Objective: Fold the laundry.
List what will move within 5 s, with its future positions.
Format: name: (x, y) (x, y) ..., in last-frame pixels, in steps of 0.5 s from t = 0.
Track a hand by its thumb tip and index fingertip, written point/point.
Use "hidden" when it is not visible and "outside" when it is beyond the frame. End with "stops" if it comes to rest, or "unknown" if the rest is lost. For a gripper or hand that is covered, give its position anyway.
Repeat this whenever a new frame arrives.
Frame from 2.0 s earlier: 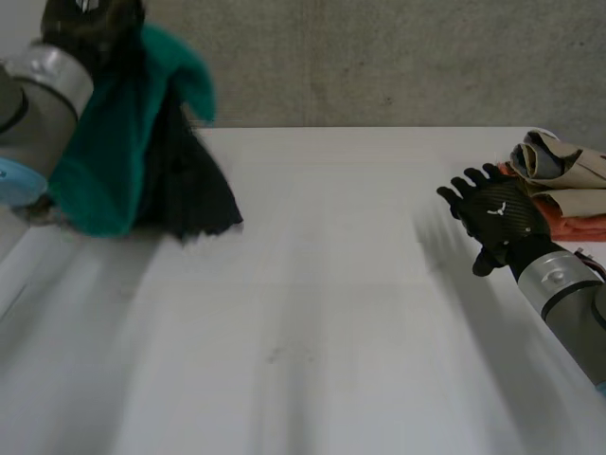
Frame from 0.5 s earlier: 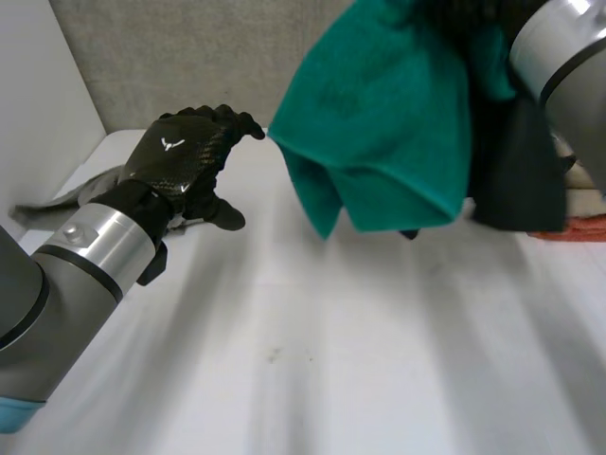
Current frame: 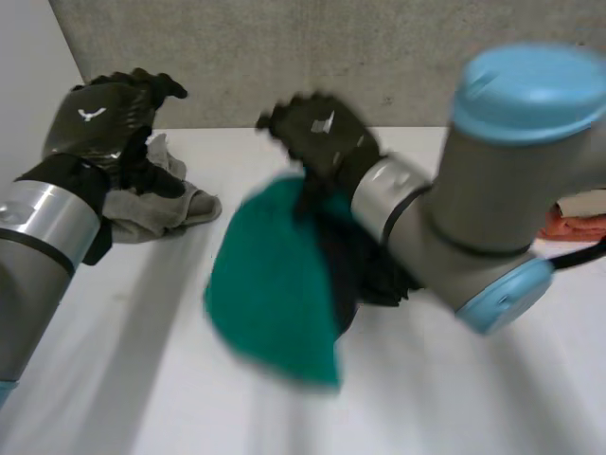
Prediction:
green towel: (276, 277) (265, 294) (163, 194) (89, 150) (67, 173) stops
dark navy shorts: (365, 261) (371, 260) (391, 265) (401, 270) (396, 271) (340, 238) (285, 251) (321, 337) (323, 335) (337, 240) (339, 161)
left robot hand: (180, 191)/(185, 95) (230, 248)/(243, 170) (91, 114)/(97, 72) (30, 71)/(30, 31) (154, 183)/(164, 113) (257, 197)/(280, 148) (297, 169)/(317, 147) (339, 279)/(369, 223) (232, 296)/(250, 217) (240, 204)/(255, 174) (217, 140)/(230, 118)
right robot hand: (301, 214)/(259, 123) (437, 223)/(393, 165) (465, 249)/(436, 207) (476, 271)/(457, 238) (461, 272)/(440, 234) (461, 253)/(434, 186) (491, 240)/(462, 143) (468, 244)/(431, 163) (408, 248)/(363, 198) (431, 150)/(412, 127) (446, 124)/(432, 105)

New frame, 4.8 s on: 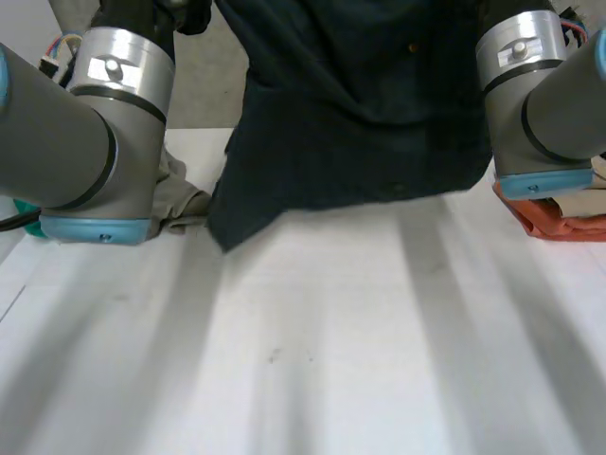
dark navy shorts: (352, 100) (320, 254) (324, 265) (326, 269) (317, 271) (301, 273) (298, 265) (298, 254) (353, 250) (343, 63) (334, 227)
left robot hand: (194, 25)/(206, 8) (251, 313)/(265, 284) (222, 261)/(245, 174) (221, 264)/(238, 233) (218, 242)/(232, 214) (215, 226)/(230, 200) (208, 225)/(222, 200) (201, 227)/(214, 204) (220, 292)/(234, 270) outside (245, 291)/(258, 268)
right robot hand: (471, 11)/(459, 0) (409, 294)/(390, 264) (472, 273)/(434, 222) (455, 285)/(428, 232) (432, 311)/(412, 255) (392, 378)/(381, 309) (423, 328)/(409, 272) (473, 248)/(453, 210) (473, 270)/(448, 237) outside (426, 272)/(408, 244)

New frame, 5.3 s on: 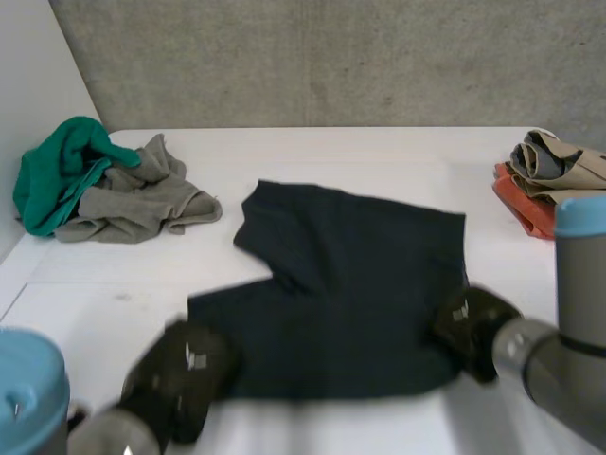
dark navy shorts: (336, 301) (348, 305) (352, 290) (355, 275) (358, 260) (375, 269) (392, 279) (381, 286) (363, 290) stops
left robot hand: (220, 389)/(237, 365) (267, 270)/(284, 232) (263, 256)/(281, 202) (258, 242)/(277, 172) (254, 227)/(274, 142) (249, 233)/(269, 140) (244, 238)/(263, 137) (238, 238)/(258, 133) (287, 270)/(309, 175) (315, 298)/(336, 219) (313, 295)/(337, 218)
right robot hand: (453, 355)/(432, 328) (454, 318)/(434, 292) (493, 308)/(470, 274) (532, 299)/(506, 255) (570, 290)/(542, 237) (544, 275)/(519, 229) (518, 260)/(496, 221) (401, 292)/(383, 250) (375, 304)/(352, 235) (428, 296)/(396, 223) (421, 311)/(387, 243)

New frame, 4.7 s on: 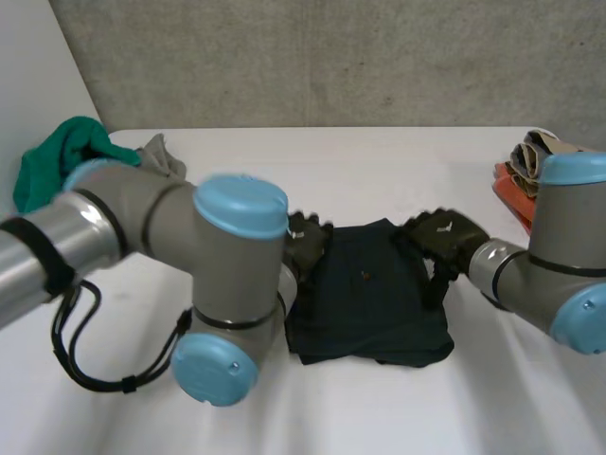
dark navy shorts: (367, 296) (363, 294) (359, 292) (356, 290) (355, 289) (352, 284) (354, 284) (354, 276) (395, 209) (536, 99) (566, 161)
left robot hand: (311, 301)/(329, 227) (314, 291)/(341, 211) (317, 281)/(353, 195) (320, 273)/(362, 182) (318, 274)/(362, 183) (309, 279)/(361, 186) (310, 278)/(359, 188) (311, 276)/(359, 187) (320, 260)/(368, 163) (357, 223)/(407, 108) (378, 239)/(437, 121)
right robot hand: (430, 303)/(395, 237) (416, 316)/(382, 247) (401, 329)/(370, 257) (391, 341)/(359, 267) (393, 341)/(356, 270) (391, 314)/(365, 266) (394, 330)/(362, 269) (394, 317)/(364, 261) (439, 220)/(422, 187) (587, 62)/(573, 24) outside

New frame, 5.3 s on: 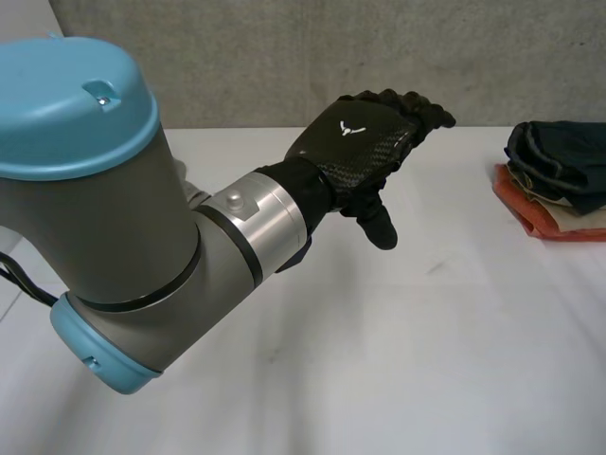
green towel: hidden (66, 173) (66, 173) (92, 143) (153, 164) (239, 218) (324, 273) (333, 275) (322, 281) (297, 286) (311, 289)
left robot hand: (388, 245)/(452, 123) (212, 166)/(233, 66) (95, 159)/(96, 113) (105, 97)/(114, 67) (150, 124)/(164, 96) (216, 210)/(234, 174) (282, 296)/(305, 252) (293, 274)/(310, 234) (282, 253)/(293, 218) (256, 242)/(264, 210) (251, 253)/(260, 205)
right robot hand: outside (573, 152)/(523, 62) (463, 291)/(417, 212) (472, 291)/(429, 211) (462, 293)/(426, 222) (437, 295)/(411, 242) (413, 298)/(397, 262) (400, 238)/(370, 179) (401, 256)/(368, 177) (381, 339)/(365, 269) (368, 314)/(355, 275)

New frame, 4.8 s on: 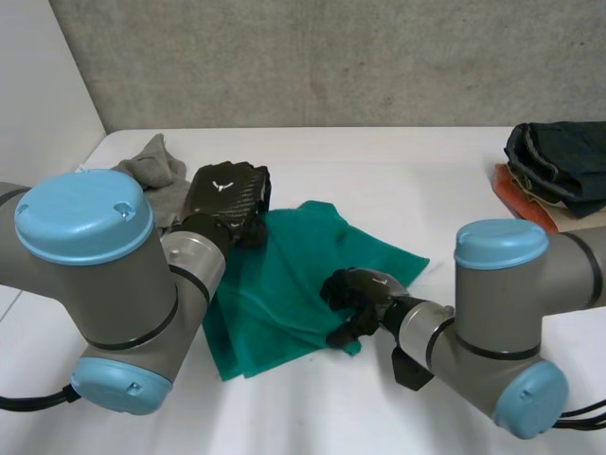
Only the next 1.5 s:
green towel: (297, 286) (331, 292) (331, 285) (344, 271)
left robot hand: (258, 242)/(265, 210) (242, 270)/(252, 196) (230, 335)/(247, 272) (228, 314)/(241, 285)
right robot hand: (331, 341)/(327, 298) (422, 273)/(398, 241) (429, 259)/(405, 222) (444, 226)/(421, 188)

